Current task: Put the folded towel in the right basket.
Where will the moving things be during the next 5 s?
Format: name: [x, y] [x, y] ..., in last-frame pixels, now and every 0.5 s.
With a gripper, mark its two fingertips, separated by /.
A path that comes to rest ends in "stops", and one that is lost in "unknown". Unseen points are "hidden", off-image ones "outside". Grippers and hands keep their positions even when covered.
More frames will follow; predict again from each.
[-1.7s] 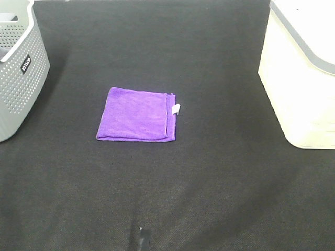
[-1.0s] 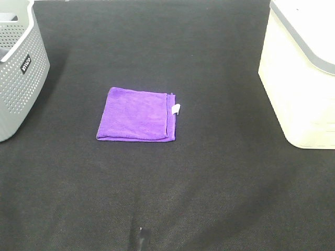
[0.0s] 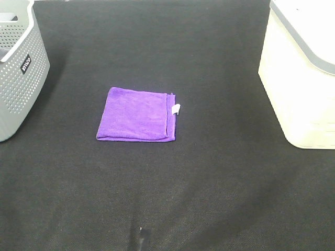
black robot gripper: outside outside outside outside outside outside [171, 63]/[217, 81] [165, 75]/[207, 92] [155, 95]/[191, 110] [152, 102]/[186, 115] [133, 102]/[170, 110]

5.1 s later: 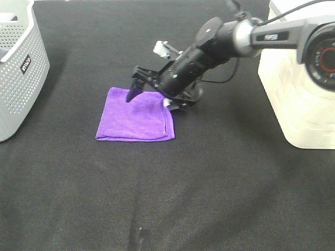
folded purple towel: [136, 116] [129, 116] [139, 78] [207, 19] [306, 8] [328, 35] hidden hidden hidden hidden hidden
black robot gripper: [127, 101]/[165, 109] [128, 115]/[139, 114] [132, 71]/[137, 68] outside outside outside [319, 6]/[334, 9] outside outside outside outside

